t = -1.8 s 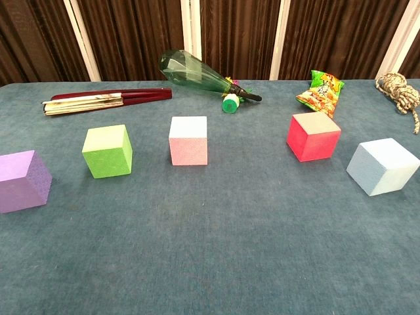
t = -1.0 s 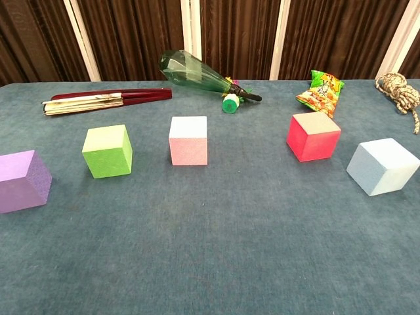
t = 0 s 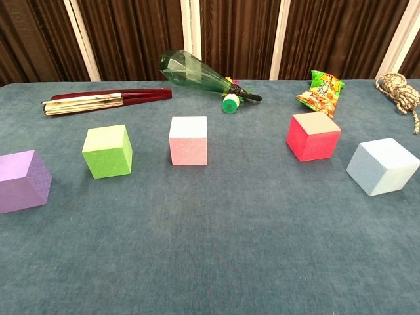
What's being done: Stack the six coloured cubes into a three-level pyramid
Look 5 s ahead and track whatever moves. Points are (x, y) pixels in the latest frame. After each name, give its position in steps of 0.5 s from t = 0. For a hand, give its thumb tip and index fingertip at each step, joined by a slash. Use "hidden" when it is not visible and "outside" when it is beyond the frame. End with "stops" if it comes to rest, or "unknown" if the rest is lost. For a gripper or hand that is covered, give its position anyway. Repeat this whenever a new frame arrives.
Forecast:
green cube: (108, 151) (108, 151) (108, 151) (108, 151) (119, 143) (141, 135) (150, 138) (151, 141) (150, 141) (151, 141) (153, 142)
left robot hand: outside (62, 139)/(89, 77) (83, 149)/(105, 93) (101, 158)/(118, 107) (114, 150)/(129, 98) (136, 142)/(151, 92) (146, 144)/(164, 97) (147, 147)/(167, 100) (146, 147)/(164, 100) (147, 147)/(165, 100) (150, 148)/(167, 101)

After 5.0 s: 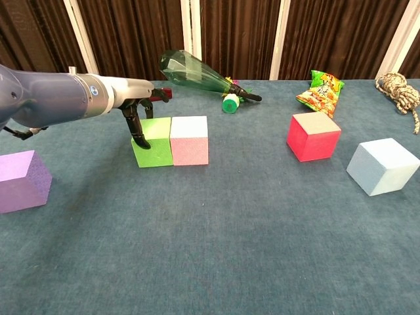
green cube: (153, 142) (153, 142) (153, 142) (153, 142) (152, 142) (157, 141) (164, 140) stops
pink cube: (190, 140) (190, 140) (190, 140) (190, 140) (190, 140) (194, 140) (200, 139) stops
left robot hand: (150, 148)/(167, 101) (151, 151)/(170, 105) (144, 150)/(165, 103) (123, 145)/(145, 99) (119, 143)/(139, 96) (133, 143)/(156, 99) (143, 142)/(167, 100) (137, 139)/(158, 94) (118, 128)/(136, 77) (67, 110)/(84, 44) outside

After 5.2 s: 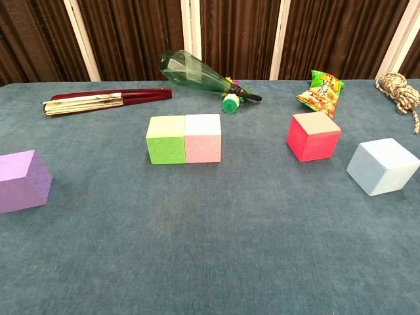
red cube: (313, 136) (313, 136) (313, 136) (313, 136) (311, 136) (308, 134) (308, 135) (300, 132) (276, 133) (255, 135) (245, 137)
right robot hand: outside (387, 134)/(367, 71) (319, 138)/(295, 89) (324, 145)/(299, 100) (310, 144)/(288, 102) (303, 142)/(284, 101) (310, 146)/(293, 104) (303, 143)/(286, 100) (281, 143)/(259, 102) (261, 145)/(238, 104) (250, 147)/(226, 107)

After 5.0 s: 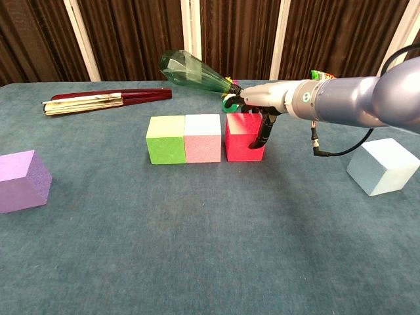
left robot hand: outside outside outside outside outside outside outside outside (56, 110)/(72, 47) (102, 117)/(116, 64) (132, 131)/(144, 86)
right robot hand: (250, 147)/(226, 107) (247, 148)/(224, 107) (246, 148)/(224, 107) (246, 148)/(225, 107) (248, 151)/(226, 109) (255, 152)/(230, 104) (331, 123)/(306, 66) outside outside outside outside

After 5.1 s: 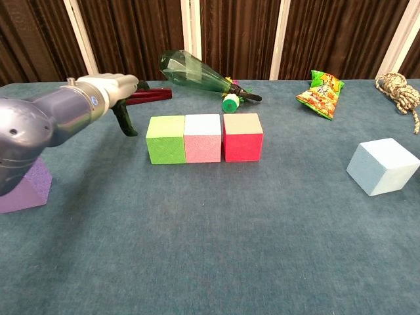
green cube: (167, 140) (177, 138) (186, 138) stops
pink cube: (203, 138) (212, 137) (221, 136) stops
red cube: (242, 137) (247, 136) (257, 136) stops
left robot hand: (136, 135)/(148, 90) (156, 140)/(171, 97) (165, 140)/(180, 96) (142, 136)/(152, 90) (106, 100)/(114, 34) outside outside outside outside outside outside
right robot hand: outside outside outside outside outside (419, 141)/(411, 82) (419, 167)/(391, 113) (411, 179)/(378, 125) (391, 177)/(360, 122) (382, 179)/(353, 124) (384, 177)/(356, 123)

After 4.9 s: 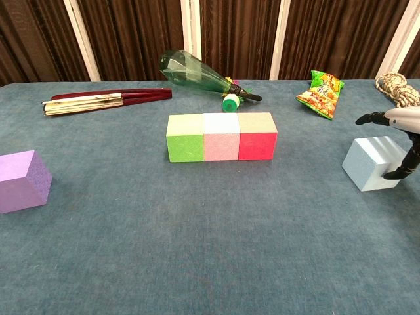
light blue cube: (376, 163) (376, 163) (376, 163) (375, 162) (374, 162) (377, 163) (372, 155) (341, 128) (284, 91) (243, 93) (237, 100)
right robot hand: (385, 177)/(356, 123) (381, 177)/(354, 124) (385, 174)/(356, 120) (372, 172)/(346, 118) (373, 171)/(348, 118) (383, 173)/(357, 121) (380, 164)/(355, 114) (350, 136)/(328, 85) (294, 97)/(274, 47) (244, 99)/(234, 53) (236, 105)/(230, 61)

